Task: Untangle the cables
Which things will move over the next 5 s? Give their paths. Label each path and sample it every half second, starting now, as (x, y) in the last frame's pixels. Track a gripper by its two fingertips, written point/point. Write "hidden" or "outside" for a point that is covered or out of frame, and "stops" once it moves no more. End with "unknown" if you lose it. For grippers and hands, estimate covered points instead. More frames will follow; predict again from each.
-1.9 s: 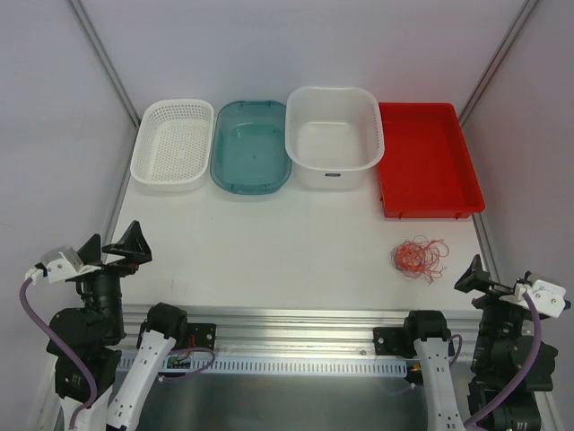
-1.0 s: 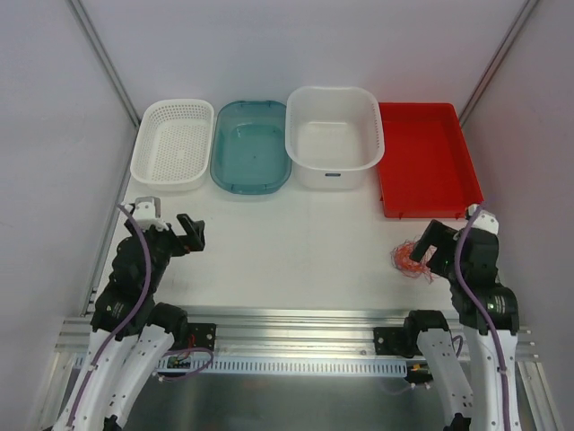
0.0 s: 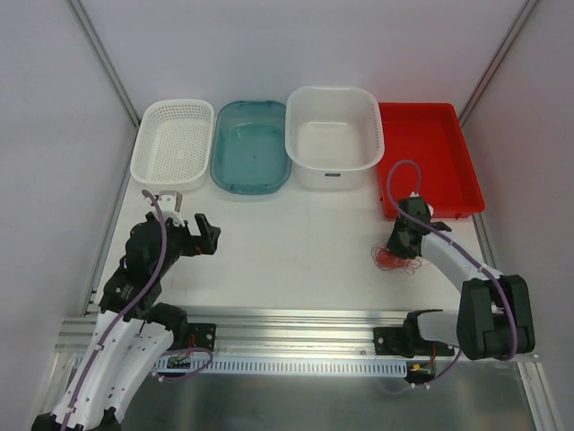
tangled red wire bundle: (395, 257) (336, 254) (316, 253) (316, 254) (312, 252) (313, 248) (311, 252) (253, 246) (256, 245) (313, 249) (304, 260)
thin dark twisted wire: (393, 253) (335, 248) (314, 244) (314, 242) (311, 242) (310, 235) (289, 224) (247, 215) (279, 209) (300, 205) (283, 244)
thin red-and-white twisted wire: (396, 259) (338, 256) (317, 254) (317, 255) (313, 253) (314, 250) (312, 252) (254, 247) (258, 250) (314, 255) (306, 261)
robot's left gripper: (187, 226)/(219, 228) (217, 242)/(244, 243) (247, 250)/(272, 251) (281, 239)/(304, 248) (300, 242)/(300, 242) (297, 226)/(297, 226) (254, 194)/(254, 194) (209, 167)/(209, 167) (251, 179)/(252, 180) (276, 170)/(277, 170) (269, 217)/(270, 217)
robot's right gripper: (391, 251)/(392, 252) (314, 241)/(318, 240) (312, 242)/(326, 240) (316, 252)/(330, 251) (314, 249)/(327, 249) (316, 251)/(328, 252) (337, 245)/(349, 248) (362, 254)/(375, 257) (331, 238)/(352, 237) (322, 241)/(342, 235) (309, 259)/(328, 252)

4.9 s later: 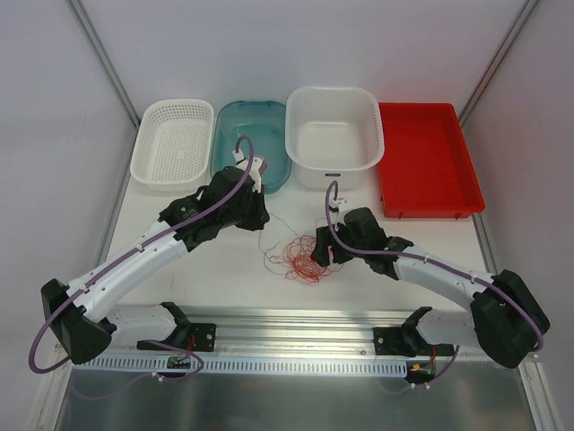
tangled red wire bundle: (304, 260) (302, 264) (311, 263) (334, 263) (363, 262) stops
thin dark twisted wire: (283, 243) (277, 245) (271, 231) (244, 223) (218, 213) (234, 202) (268, 144) (301, 110) (330, 95) (333, 111) (336, 127)
thin red-and-white twisted wire: (306, 260) (304, 265) (312, 264) (335, 264) (363, 262) stops
robot's left gripper: (269, 217)/(269, 217) (266, 213)/(267, 213) (259, 210)/(260, 210) (208, 196)/(209, 196) (173, 188)/(174, 188) (187, 167)/(188, 167) (203, 129)/(203, 129) (244, 85)/(245, 85) (287, 77)/(287, 77) (306, 107)/(310, 108) (297, 121)/(323, 127)
robot's right gripper: (312, 256)/(330, 249) (300, 258)/(320, 246) (301, 270)/(314, 261) (335, 257)/(338, 256) (364, 257)/(368, 257) (350, 252)/(373, 249) (349, 240)/(378, 234) (362, 236)/(393, 230) (372, 240)/(405, 235) (371, 241)/(404, 236) (367, 243)/(399, 238)

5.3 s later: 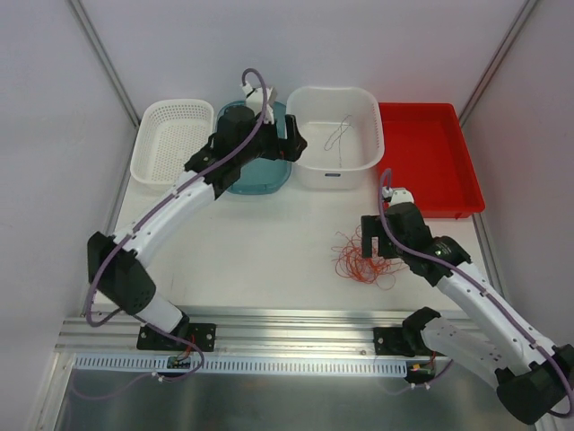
tangled red wire bundle: (365, 260) (354, 259) (309, 255) (309, 254) (309, 254) (306, 255) (304, 255) (303, 253) (303, 247) (297, 244) (319, 233)
thin red-and-white twisted wire: (364, 260) (354, 259) (310, 255) (311, 253) (311, 253) (310, 254) (307, 254) (307, 252) (312, 245) (315, 240) (346, 216)
robot's left gripper: (277, 137)/(307, 142) (259, 217)/(286, 220) (258, 228)/(285, 230) (285, 225)/(308, 228) (299, 243)/(304, 243) (298, 247)/(299, 247) (299, 246)/(300, 246) (299, 244)/(299, 244) (277, 238)/(278, 238) (252, 239)/(252, 239) (228, 241)/(228, 241)
robot's right gripper: (364, 244)/(396, 241) (353, 252)/(379, 256) (310, 245)/(334, 240) (339, 241)/(354, 244) (329, 244)/(338, 247) (321, 251)/(329, 253) (315, 252)/(320, 254) (315, 255)/(315, 255) (329, 244)/(329, 244) (345, 236)/(345, 236) (384, 202)/(384, 202)

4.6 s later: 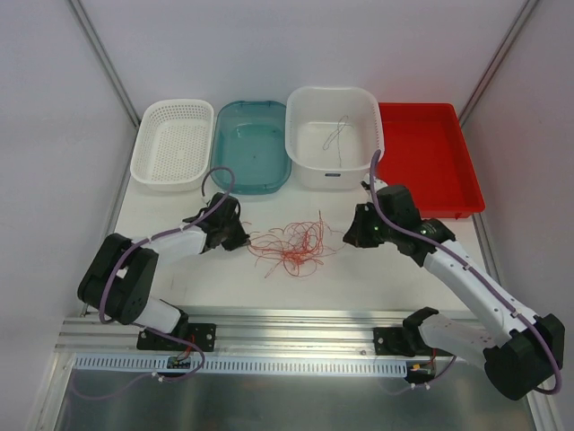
tangled red wire bundle: (294, 246) (328, 228) (328, 238) (307, 255) (305, 257) (299, 257) (268, 248) (248, 249) (229, 250) (228, 254) (228, 258)
thin red-and-white twisted wire: (314, 241) (358, 207) (346, 214) (326, 239) (322, 242) (319, 243) (321, 224) (357, 206) (392, 188) (348, 200) (313, 209)
robot's left gripper: (248, 241)/(249, 240) (226, 243)/(226, 242) (223, 236)/(227, 233) (256, 225)/(280, 222) (297, 228)/(319, 229) (306, 247)/(322, 249) (263, 237)/(272, 236) (238, 240)/(244, 239) (211, 243)/(212, 242) (204, 241)/(222, 235) (240, 219)/(268, 224)
robot's right gripper: (345, 238)/(345, 238) (400, 190)/(400, 190) (366, 191)/(366, 191) (328, 218)/(328, 218) (324, 223)/(324, 223) (321, 224)/(321, 224) (373, 201)/(373, 201) (429, 184)/(429, 184) (464, 180)/(464, 180) (400, 189)/(400, 189) (352, 200)/(352, 200)

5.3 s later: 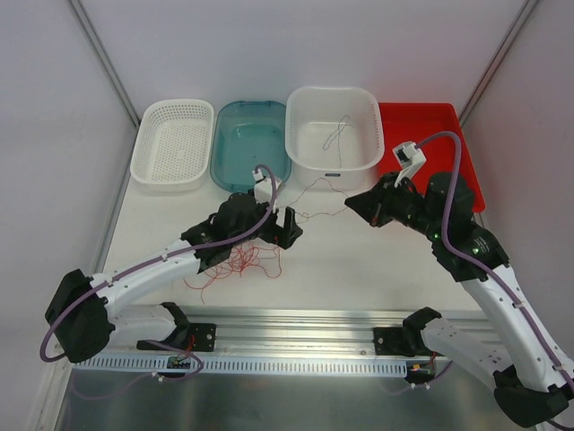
tangled red wire bundle: (228, 258) (229, 257) (231, 254) (254, 249) (286, 243) (286, 243) (286, 243) (286, 243) (286, 243) (288, 243) (296, 240)
thin red-and-white twisted wire: (310, 206) (309, 203) (303, 203) (301, 199) (304, 191) (302, 192) (295, 193) (291, 192) (283, 188) (279, 189) (262, 191)
robot's left gripper: (278, 216)/(302, 230) (296, 213)/(296, 213) (290, 190)/(290, 191) (312, 173)/(312, 173) (300, 164)/(301, 164) (283, 164)/(284, 164) (281, 170)/(282, 170) (277, 167)/(278, 168) (273, 169)/(273, 169) (270, 171)/(271, 171) (243, 174)/(244, 174)
robot's right gripper: (347, 200)/(347, 200) (345, 204)/(345, 204) (334, 225)/(334, 225) (311, 212)/(311, 212) (312, 220)/(320, 220) (328, 229)/(345, 225) (341, 215)/(361, 210) (319, 225)/(337, 225) (303, 222)/(316, 222) (296, 225)/(303, 225) (327, 233)/(327, 233)

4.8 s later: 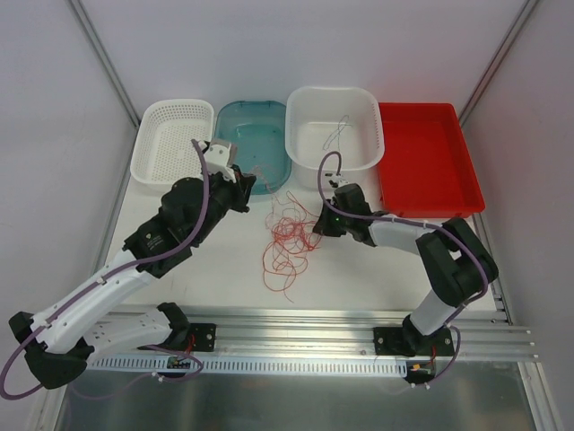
tangled red wire bundle: (291, 242) (307, 236) (323, 240) (330, 249) (330, 251) (330, 252) (333, 249) (335, 243) (340, 246) stops
thin red-and-white twisted wire: (271, 193) (244, 186) (226, 202) (234, 228) (245, 234) (245, 234) (230, 230) (195, 227) (193, 225) (186, 167) (176, 140)
robot's left gripper: (254, 175)/(255, 175) (214, 162)/(215, 162) (179, 179)/(180, 180) (202, 195)/(203, 195) (217, 199)/(218, 199) (215, 202)/(216, 202) (185, 203)/(186, 203) (141, 208)/(142, 207) (160, 189)/(160, 189) (158, 119)/(158, 119) (144, 76)/(145, 76)
robot's right gripper: (314, 229)/(315, 229) (341, 235)/(341, 235) (361, 226)/(361, 226) (343, 232)/(356, 232) (307, 241)/(319, 231) (297, 261)/(301, 256) (317, 236)/(317, 236) (361, 221)/(361, 221) (351, 231)/(357, 232) (334, 240)/(357, 238) (336, 241)/(359, 236)

